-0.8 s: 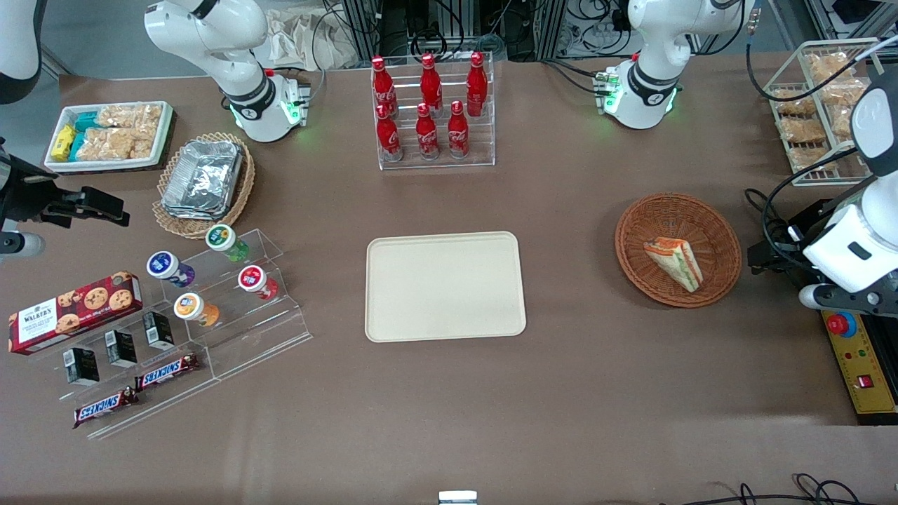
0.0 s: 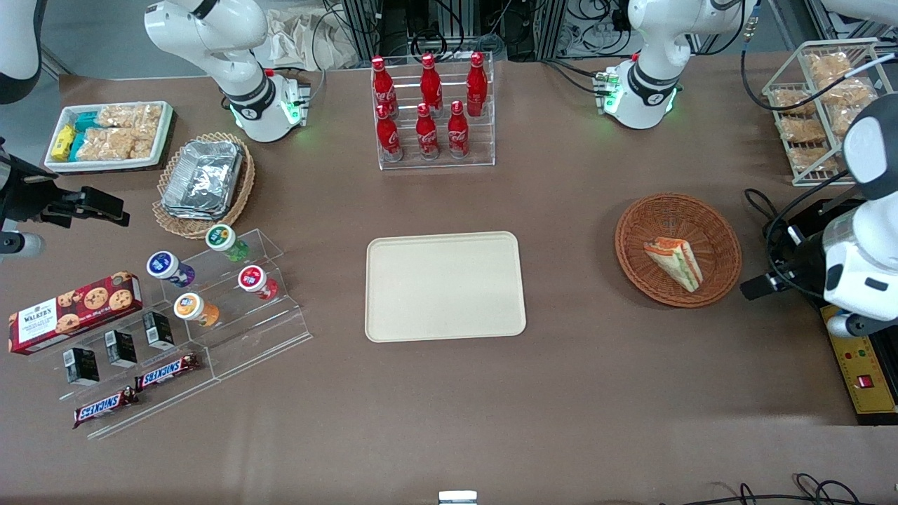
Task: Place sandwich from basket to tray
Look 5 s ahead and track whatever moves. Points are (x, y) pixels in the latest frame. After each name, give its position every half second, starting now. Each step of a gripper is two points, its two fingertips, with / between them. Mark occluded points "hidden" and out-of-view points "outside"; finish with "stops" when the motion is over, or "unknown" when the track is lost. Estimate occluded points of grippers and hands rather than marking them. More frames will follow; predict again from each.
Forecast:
gripper: (745, 296)/(791, 275) (719, 306)/(743, 271) (697, 296)/(711, 260) (689, 279)/(704, 245) (683, 270)/(698, 237) (688, 265)/(701, 231) (686, 266)/(698, 233) (685, 268)/(697, 235) (674, 271)/(687, 238) (667, 272)/(676, 249) (669, 270)/(675, 257)

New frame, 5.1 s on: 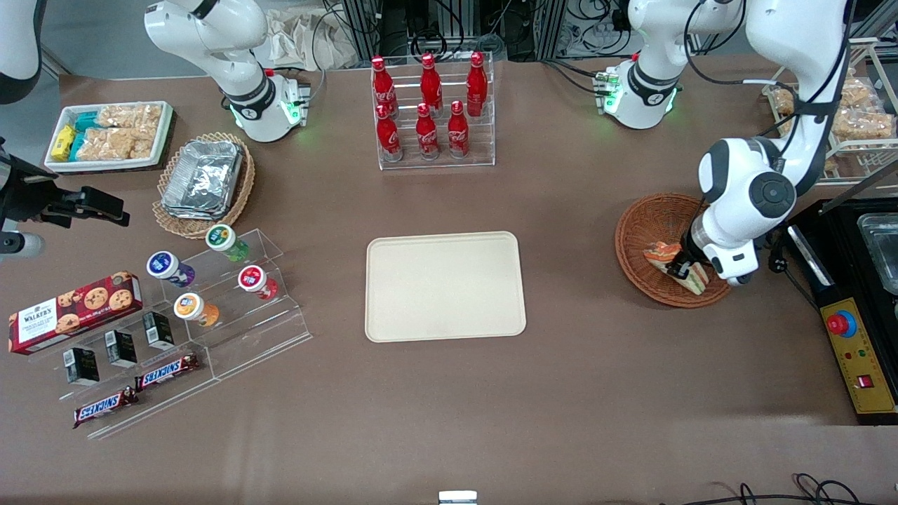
triangular sandwich: (678, 265) (704, 260) (692, 265) (643, 277) (577, 287) (522, 296) (506, 299) stops
gripper: (672, 269)/(677, 256) (698, 258)/(703, 249) (681, 260)/(689, 252) (634, 268)/(645, 262) (559, 269)/(570, 265) (513, 284)/(524, 283) (500, 290)/(510, 289) (500, 287)/(510, 286) (489, 287)/(521, 284) (499, 283)/(538, 276) (543, 293)/(587, 277)

